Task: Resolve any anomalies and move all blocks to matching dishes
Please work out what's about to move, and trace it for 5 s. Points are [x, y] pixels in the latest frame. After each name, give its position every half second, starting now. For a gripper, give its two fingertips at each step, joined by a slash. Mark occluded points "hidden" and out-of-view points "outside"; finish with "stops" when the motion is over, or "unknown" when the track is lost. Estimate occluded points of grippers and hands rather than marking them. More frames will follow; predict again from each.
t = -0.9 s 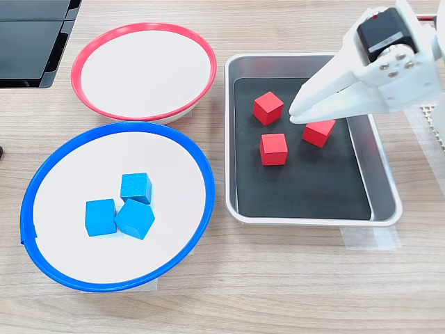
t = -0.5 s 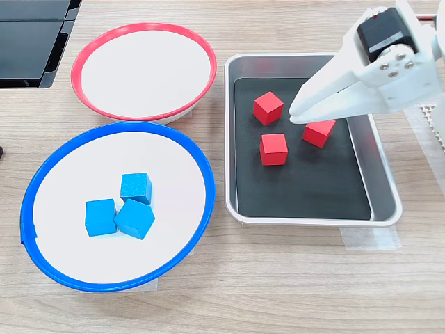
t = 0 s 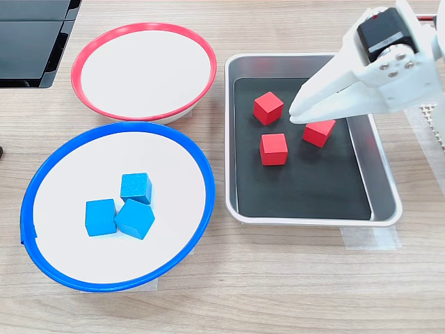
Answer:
red cube: [318, 130] [318, 130] [318, 130] [318, 130] [318, 130] [312, 118] [211, 85] [151, 85] [144, 95] stops
red cube: [274, 150] [274, 150] [274, 150] [274, 150] [274, 150] [274, 150] [274, 150] [274, 150] [274, 150] [278, 150] [262, 119]
gripper: [300, 100]/[300, 100] [300, 100]/[300, 100] [324, 88]/[318, 87] [328, 94]/[318, 107] [316, 116]/[309, 134] [320, 119]/[319, 121] [210, 64]/[208, 65] [168, 70]/[153, 76] [289, 99]/[268, 106] [294, 144]/[271, 149] [280, 140]/[278, 141]

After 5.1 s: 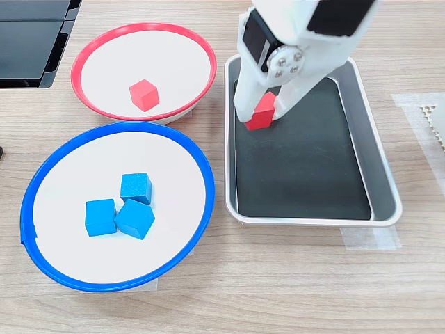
red cube: [259, 113] [163, 57] [147, 75] [150, 79] stops
red cube: [268, 109] [268, 109] [268, 109] [268, 109] [268, 109] [267, 99] [172, 72] [160, 90] [163, 96] stops
gripper: [268, 112]/[265, 112] [171, 63]/[169, 63] [185, 53]/[165, 54] [283, 82]/[272, 94] [278, 103]/[265, 116] [268, 100]/[267, 101] [165, 53]/[163, 52] [163, 70]/[139, 61] [265, 44]/[265, 43] [298, 99]/[298, 99] [300, 100]/[300, 100]

